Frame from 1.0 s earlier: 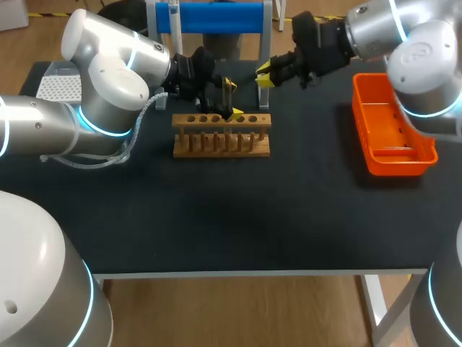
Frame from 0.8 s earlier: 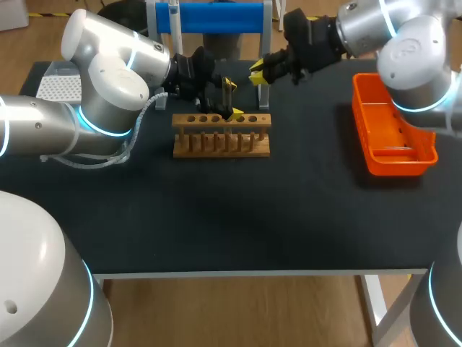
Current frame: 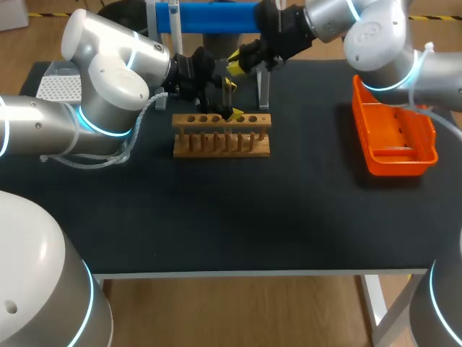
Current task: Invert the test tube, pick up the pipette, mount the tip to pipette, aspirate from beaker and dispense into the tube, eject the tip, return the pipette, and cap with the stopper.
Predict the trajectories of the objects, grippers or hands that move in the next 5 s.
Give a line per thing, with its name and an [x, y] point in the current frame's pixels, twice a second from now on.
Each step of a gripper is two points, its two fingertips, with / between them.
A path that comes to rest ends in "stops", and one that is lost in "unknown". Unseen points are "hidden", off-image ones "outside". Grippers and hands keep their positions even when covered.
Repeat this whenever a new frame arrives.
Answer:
small white stopper: [230, 65] hidden hidden hidden hidden hidden [229, 77] stops
robot's right gripper: [226, 71]/[227, 66] [218, 74]/[219, 70] [219, 77]/[219, 72] [219, 77]/[220, 73] [220, 81]/[220, 76] [222, 88]/[223, 75] [226, 88]/[228, 64] [229, 83]/[231, 59] [233, 78]/[231, 58] [231, 70]/[230, 68] [224, 71]/[224, 71]

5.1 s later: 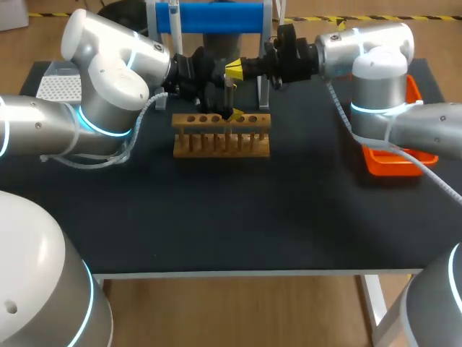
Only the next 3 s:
robot's right gripper: [223, 72]/[223, 71] [222, 74]/[222, 74] [221, 75]/[221, 75] [229, 66]/[229, 59] [245, 81]/[245, 56] [253, 97]/[253, 70] [252, 97]/[253, 70]

